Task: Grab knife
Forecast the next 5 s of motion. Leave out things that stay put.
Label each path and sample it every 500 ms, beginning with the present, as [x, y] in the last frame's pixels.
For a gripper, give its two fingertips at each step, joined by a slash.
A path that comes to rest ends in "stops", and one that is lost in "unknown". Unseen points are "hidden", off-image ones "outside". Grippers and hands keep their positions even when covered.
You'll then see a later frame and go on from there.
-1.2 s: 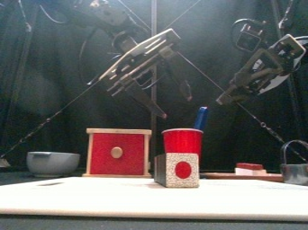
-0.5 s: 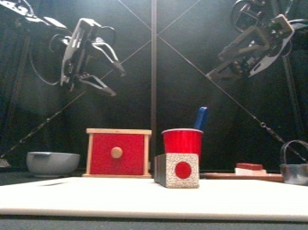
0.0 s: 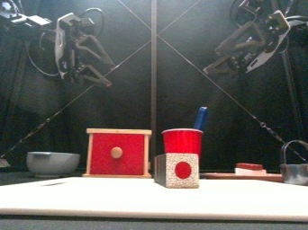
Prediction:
left gripper: [110, 85]/[114, 68] [110, 84]/[112, 69] [109, 84]/[111, 69] [108, 83]/[109, 70] [112, 72]/[111, 57] [113, 72]/[113, 56] [113, 73]/[114, 58] [113, 75]/[114, 60] [113, 77]/[115, 63] [112, 80]/[114, 66] [110, 83]/[112, 67]
right gripper: [204, 71]/[216, 51] [205, 72]/[216, 52] [205, 73]/[217, 52] [205, 74]/[217, 52] [203, 74]/[209, 55] [206, 82]/[208, 74] [209, 87]/[210, 80] [213, 101]/[208, 92] [218, 116]/[205, 104] [208, 121]/[195, 109] [202, 119]/[194, 112]

